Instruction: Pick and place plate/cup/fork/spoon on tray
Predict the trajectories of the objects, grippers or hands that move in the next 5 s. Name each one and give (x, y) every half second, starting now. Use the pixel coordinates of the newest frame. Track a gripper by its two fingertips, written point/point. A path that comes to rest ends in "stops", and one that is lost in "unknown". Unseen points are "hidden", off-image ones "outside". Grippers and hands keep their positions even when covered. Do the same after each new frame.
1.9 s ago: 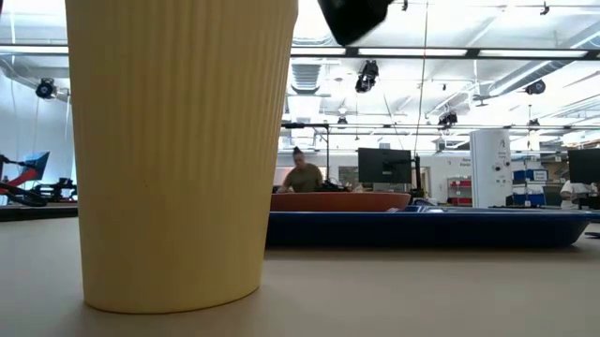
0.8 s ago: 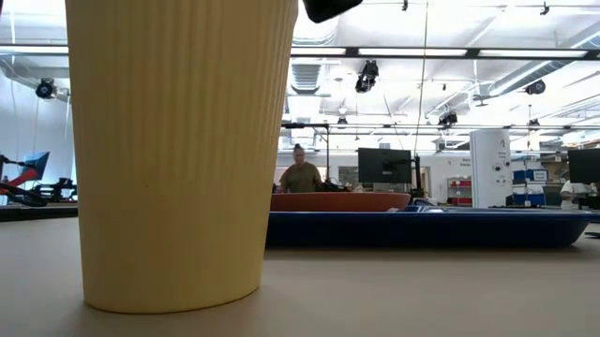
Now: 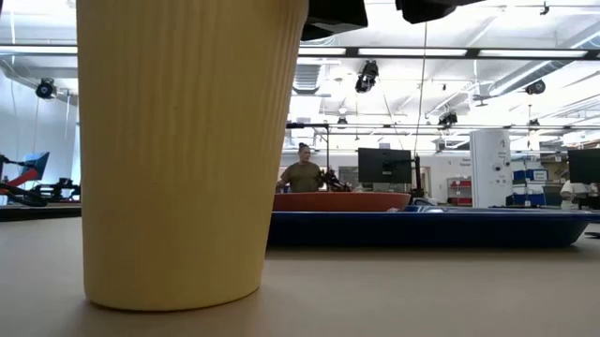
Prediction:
yellow ribbed cup: (186, 140) (202, 137) (220, 138) (263, 170) (306, 203) (317, 204) (317, 204) (319, 204) (321, 203) (323, 203) (323, 194)
left gripper: outside (211, 56)/(211, 42) (225, 67)/(223, 56) (229, 69)/(226, 60) (233, 70)/(230, 64) (156, 39)/(152, 34) (154, 76)/(151, 70) (155, 71)/(153, 66) (157, 66)/(154, 61) (158, 62)/(156, 56) (158, 62)/(156, 56)
right gripper: (267, 23)/(286, 39) (277, 9)/(295, 23) (286, 3)/(309, 17) (295, 1)/(315, 14) (305, 0)/(321, 11) (284, 59)/(296, 69) (245, 53)/(257, 61) (257, 69)/(270, 84) (269, 85)/(282, 106) (281, 101)/(295, 129) (274, 75)/(288, 104)

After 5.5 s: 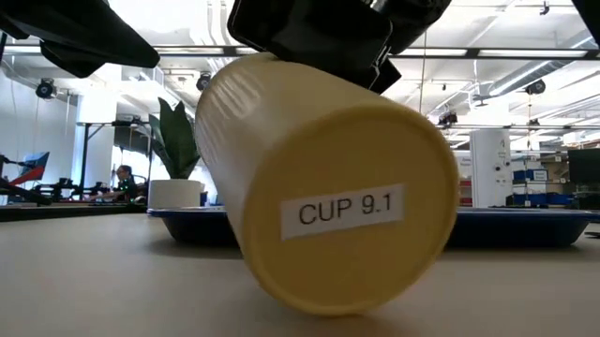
yellow ribbed cup: (323, 184) (297, 99) (358, 62) (429, 105) (462, 123) (469, 140) (475, 157) (478, 163) stops
left gripper: (158, 62)/(156, 56) (158, 62)/(156, 56) (161, 61)/(158, 55) (167, 53)/(164, 48) (170, 49)/(167, 43) stops
right gripper: (267, 49)/(281, 80) (306, 12)/(309, 29) (377, 0)/(366, 0) (435, 66)/(428, 56) (470, 89)/(463, 80) (477, 109)/(470, 100) (484, 129)/(478, 120) (488, 132)/(477, 119) (473, 104)/(466, 97) (490, 54)/(483, 50) (564, 120)/(558, 113)

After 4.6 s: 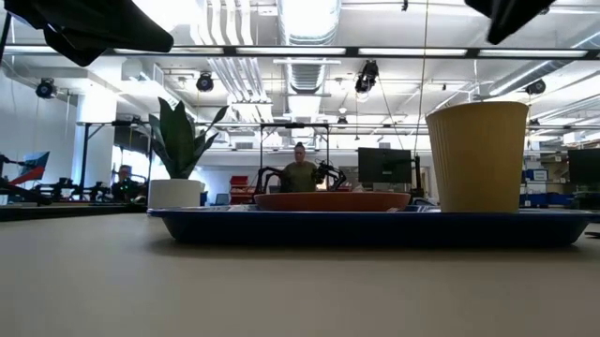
dark spoon: (596, 234) (596, 234) (596, 234) (596, 234) (596, 234) hidden hidden (577, 154) (484, 99) (390, 94) (336, 120)
left gripper: (172, 46)/(170, 40) (172, 46)/(170, 40) (172, 46)/(170, 40) (172, 46)/(170, 40) (172, 46)/(170, 40) (172, 46)/(170, 40) (172, 46)/(170, 40) (172, 45)/(170, 39) (175, 21)/(172, 15) outside outside
right gripper: (495, 44)/(488, 39) (581, 138)/(575, 131) outside outside outside outside outside (563, 155)/(558, 151) (468, 102)/(464, 97) (376, 97)/(373, 92) (322, 123)/(319, 118)

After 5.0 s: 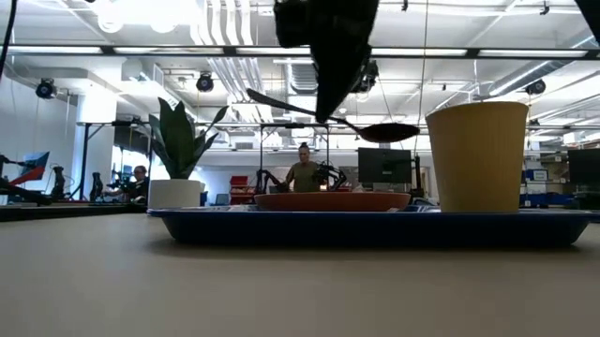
dark spoon: (336, 120) (308, 157) (311, 193) (311, 202) hidden hidden hidden hidden hidden hidden hidden
right gripper: (322, 123)/(319, 118) (291, 157)/(288, 152) (295, 196)/(291, 191) (298, 205)/(295, 200) (300, 205)/(300, 199) (301, 204)/(304, 198) (303, 180)/(307, 173) (308, 59)/(304, 53) (382, 1)/(379, 0) (406, 8)/(406, 6) (430, 16)/(433, 11)

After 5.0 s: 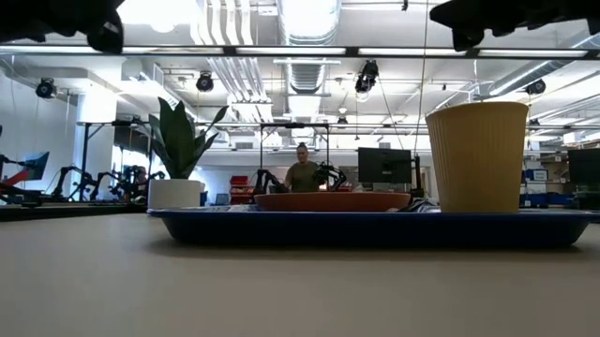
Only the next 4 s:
left gripper: (124, 1)/(120, 0) (132, 26)/(129, 21) (142, 59)/(140, 53) (146, 67)/(144, 61) (149, 74)/(146, 69) (150, 82)/(147, 76) (151, 89)/(149, 84) (152, 93)/(149, 89) (153, 96)/(150, 92)
right gripper: (430, 16)/(433, 11) (458, 15)/(461, 10) (490, 22)/(493, 17) (493, 55)/(495, 50) stops

